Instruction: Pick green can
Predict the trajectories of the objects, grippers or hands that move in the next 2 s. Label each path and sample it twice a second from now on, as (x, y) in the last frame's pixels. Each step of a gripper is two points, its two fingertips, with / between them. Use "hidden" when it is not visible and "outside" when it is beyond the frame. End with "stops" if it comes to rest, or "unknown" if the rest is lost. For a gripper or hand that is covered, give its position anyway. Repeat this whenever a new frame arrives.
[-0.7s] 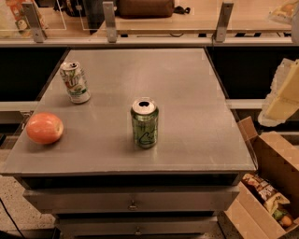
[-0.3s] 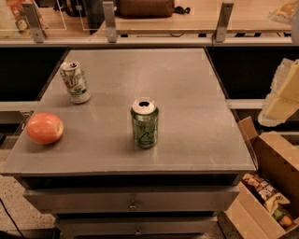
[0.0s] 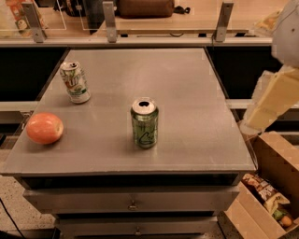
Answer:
green soda can: (145, 123) (145, 123) (143, 124) (139, 125) (136, 126)
robot gripper: (246, 130)/(252, 31) (196, 146)/(205, 58) (165, 148)/(174, 77) (143, 143)/(151, 91) (121, 138)/(128, 105)

